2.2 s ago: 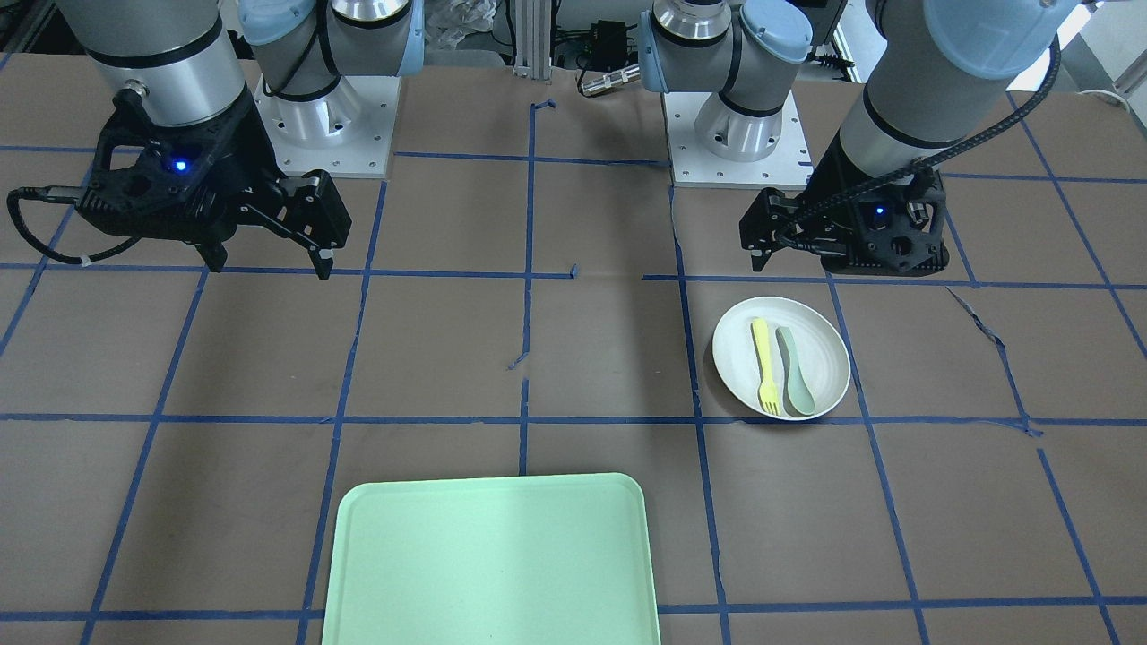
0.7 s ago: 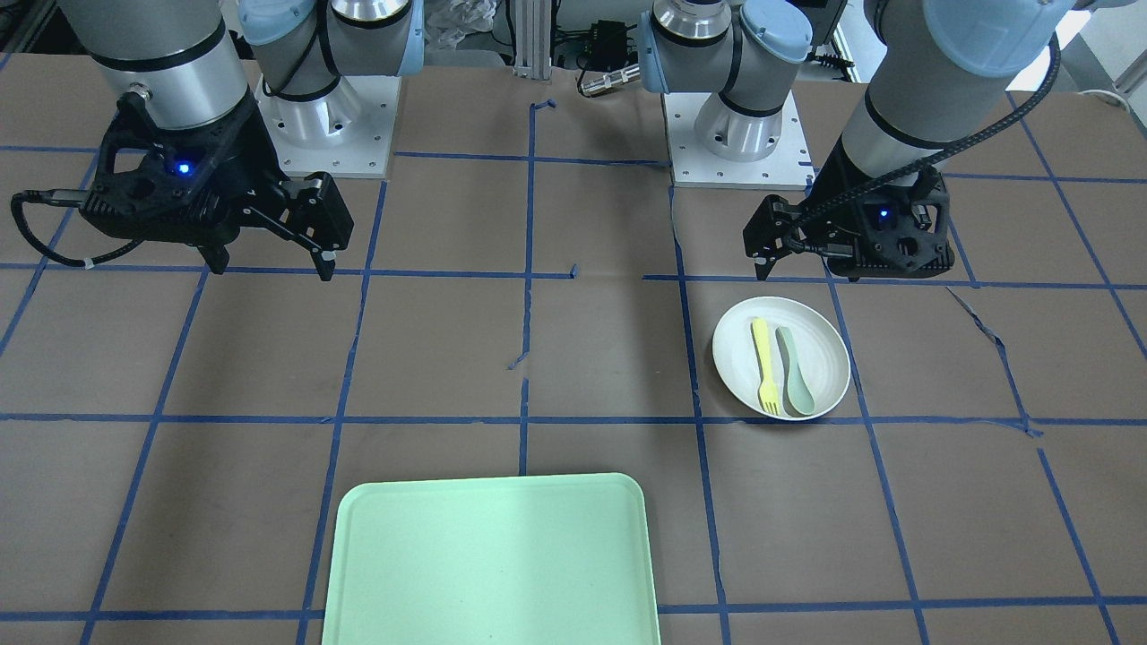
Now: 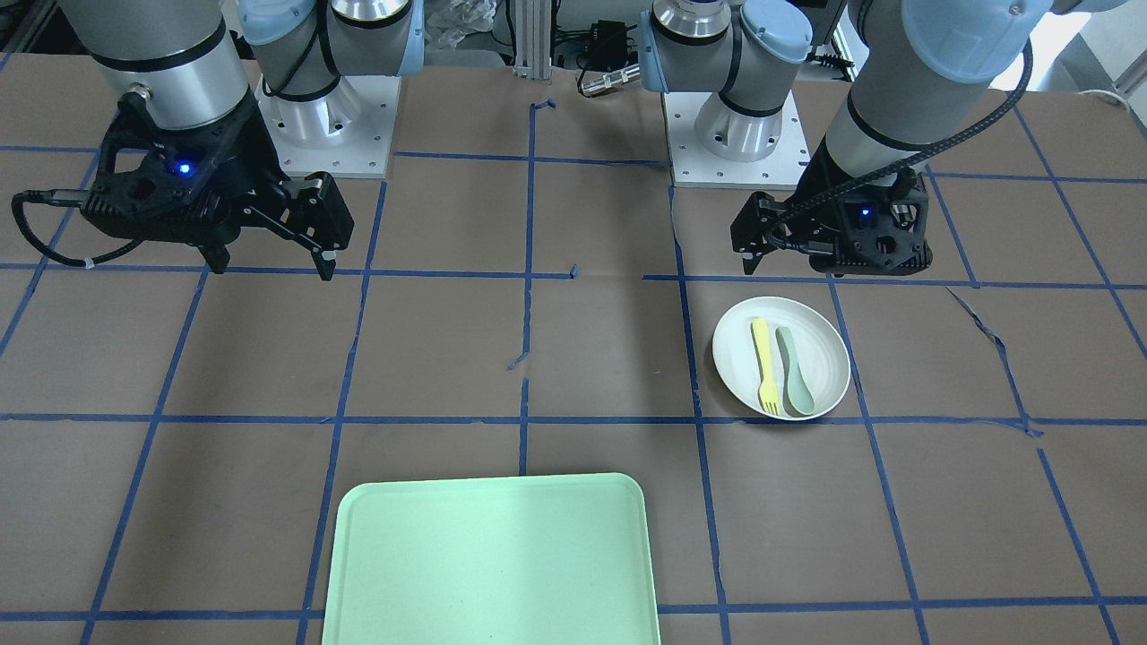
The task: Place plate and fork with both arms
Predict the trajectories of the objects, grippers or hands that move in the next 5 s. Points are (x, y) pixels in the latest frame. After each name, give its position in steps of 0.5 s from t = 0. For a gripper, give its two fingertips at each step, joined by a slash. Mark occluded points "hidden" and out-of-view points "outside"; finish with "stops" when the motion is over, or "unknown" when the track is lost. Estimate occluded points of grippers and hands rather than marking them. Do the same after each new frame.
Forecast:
white round plate: (781, 358) (781, 358) (781, 358) (781, 358) (781, 358) (781, 358) (781, 358) (777, 358) (779, 363) (801, 385) (824, 406)
yellow plastic fork: (765, 366) (765, 366) (765, 366) (765, 366) (765, 366) (765, 366) (764, 366) (761, 367) (763, 373) (785, 395) (807, 418)
pale green spoon: (794, 371) (794, 371) (794, 371) (794, 371) (794, 371) (794, 371) (794, 371) (792, 371) (795, 376) (814, 399) (834, 422)
robot's left gripper: (829, 271)/(749, 270) (837, 268)/(757, 268) (869, 285)/(790, 287) (908, 310)/(832, 311) (929, 339)/(866, 339) (892, 347)/(851, 348) (867, 355)/(829, 356) (852, 359)/(817, 360) (833, 360)/(829, 360) (841, 363)/(838, 363) (880, 384)/(877, 384)

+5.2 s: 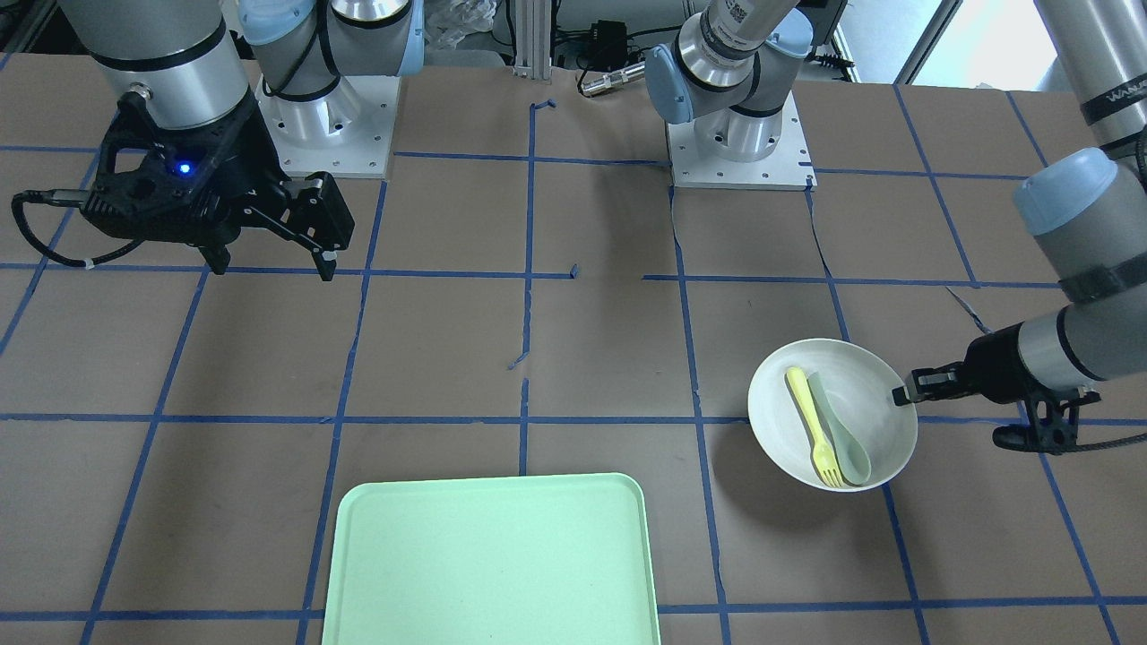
white round plate: (832, 414) (828, 486) (696, 558) (580, 599) (512, 587) (497, 577) stops
yellow plastic fork: (815, 426) (808, 501) (673, 571) (556, 611) (492, 600) stops
pale green spoon: (841, 430) (842, 502) (705, 574) (594, 613) (532, 600) (509, 594) (514, 588) (524, 583) stops
robot's left gripper: (896, 400)/(893, 400) (904, 471)/(901, 471) (791, 562)/(788, 562) (661, 594)/(658, 594) (590, 577)/(587, 577) (571, 570)/(568, 571) (580, 557)/(564, 559) (648, 513)/(583, 520) (752, 421)/(672, 420) (820, 345)/(735, 343) (850, 313)/(769, 315)
robot's right gripper: (325, 272)/(227, 266) (325, 272)/(227, 266) (325, 272)/(228, 266) (326, 272)/(228, 266) (326, 272)/(228, 266) (325, 272)/(228, 266) (326, 272)/(228, 266) (325, 272)/(228, 266) (326, 273)/(228, 267) (322, 288)/(225, 282) (338, 403)/(243, 399)

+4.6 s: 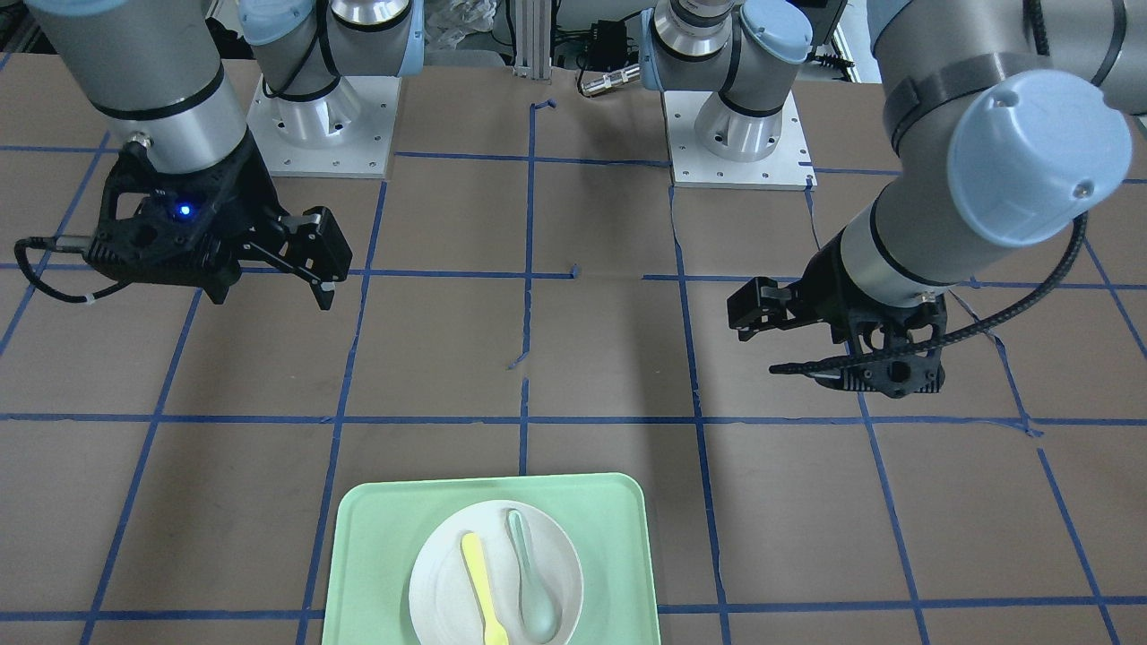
yellow plastic fork: (486, 593) (486, 593) (486, 593) (486, 593) (486, 593) (486, 593) (486, 595) (486, 598) (486, 601) (460, 600) (420, 597)
robot's left gripper: (829, 335)/(744, 334) (852, 309)/(771, 313) (845, 283)/(767, 286) (839, 268)/(760, 271) (835, 270)/(756, 273) (828, 268)/(749, 269) (820, 269)/(743, 271) (825, 272)/(748, 274) (825, 269)/(747, 271) (823, 272)/(746, 275) (815, 277)/(741, 279)
robot's right gripper: (324, 303)/(226, 297) (342, 437)/(248, 434) (415, 553)/(328, 557) (506, 584)/(428, 596) (519, 584)/(455, 595) (502, 574)/(465, 582) (498, 566)/(463, 574) (493, 559)/(461, 566) (486, 560)/(468, 564) (479, 559)/(461, 563) (426, 562)/(407, 563)

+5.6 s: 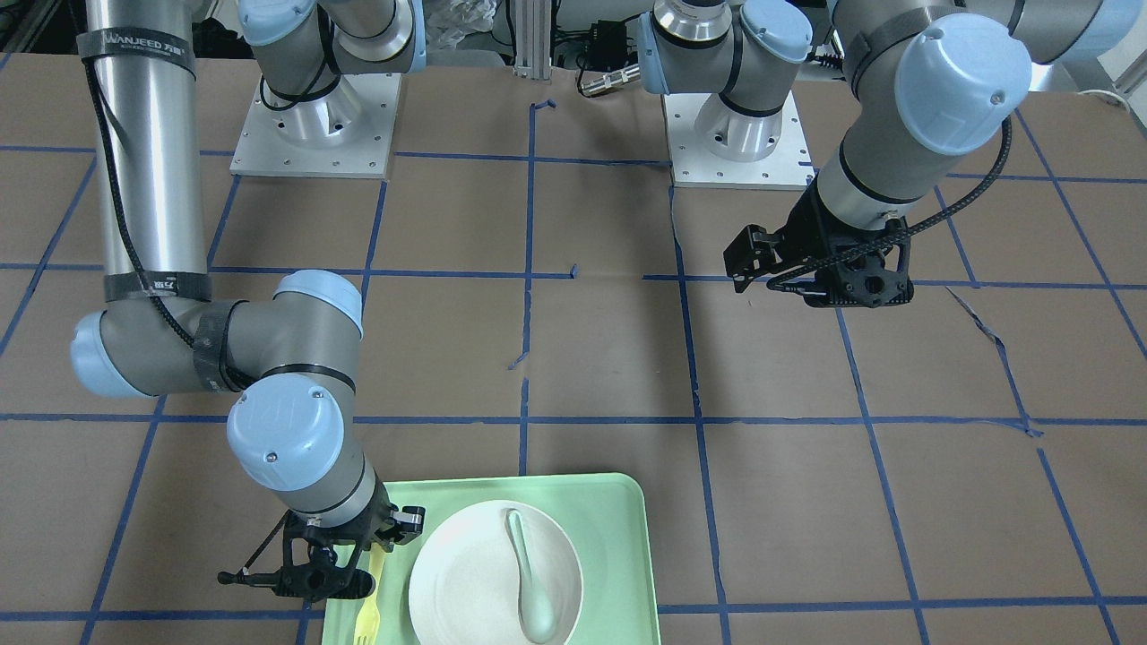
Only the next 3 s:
robot's right gripper: (388, 542)/(370, 541) (398, 549)/(361, 548) (397, 522)/(331, 521) (353, 427)/(278, 423) (341, 311)/(258, 307) (347, 286)/(253, 282) (344, 284)/(249, 280)

